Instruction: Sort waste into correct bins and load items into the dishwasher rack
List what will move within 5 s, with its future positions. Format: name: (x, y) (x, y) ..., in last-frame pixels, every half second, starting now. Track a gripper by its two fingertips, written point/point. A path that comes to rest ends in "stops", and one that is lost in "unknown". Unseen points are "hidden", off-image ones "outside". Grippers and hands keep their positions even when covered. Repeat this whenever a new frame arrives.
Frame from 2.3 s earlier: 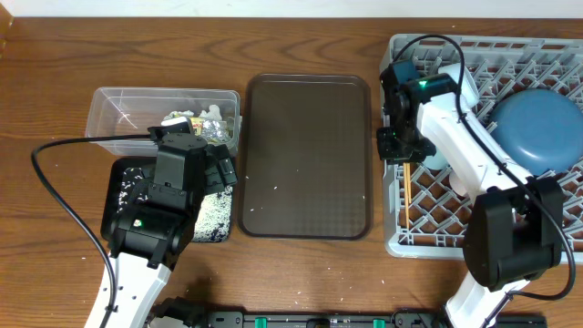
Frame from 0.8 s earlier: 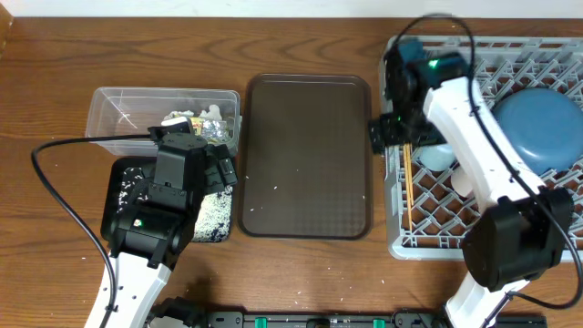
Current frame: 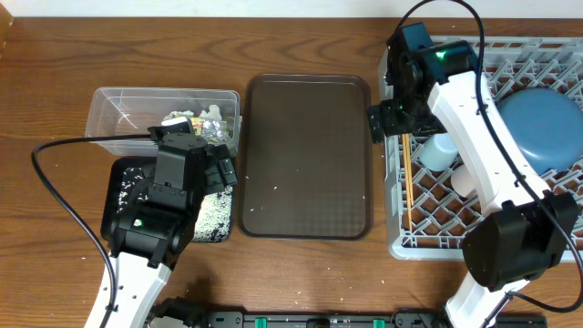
robot's right gripper: (378, 137)/(425, 130) (360, 140)/(409, 127) (402, 156)/(465, 137) (534, 275)/outside outside (528, 297)/outside (492, 198)/(557, 201) (444, 178)/(497, 172) (424, 187)/(472, 183) (424, 189)/(477, 182) (435, 185)/(487, 186)

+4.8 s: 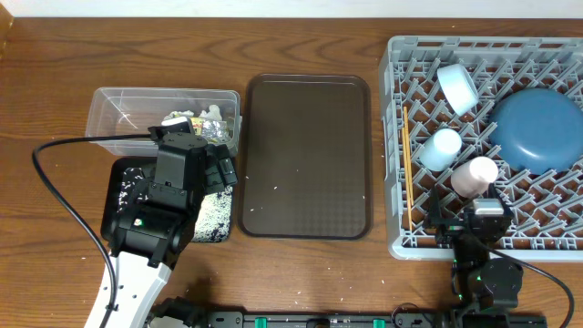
robot's left gripper: (171, 166)/(219, 152) (171, 166)/(219, 152) (171, 166)/(219, 152) (171, 166)/(219, 152) (155, 168)/(205, 152) (123, 201)/(175, 187) (119, 243)/(170, 230) (134, 230)/(182, 218) (167, 180)/(203, 174) (180, 187)/(214, 178) (157, 193)/(196, 180)

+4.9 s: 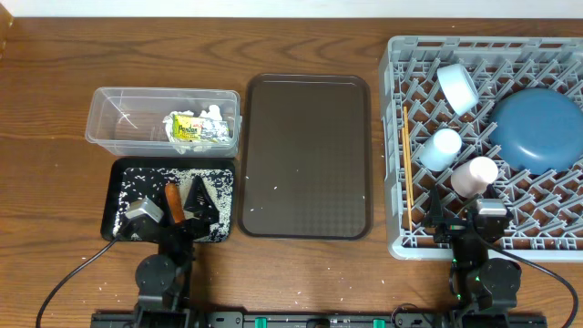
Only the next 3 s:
robot's left gripper: (161, 194)/(196, 179) (158, 188)/(207, 186) stops

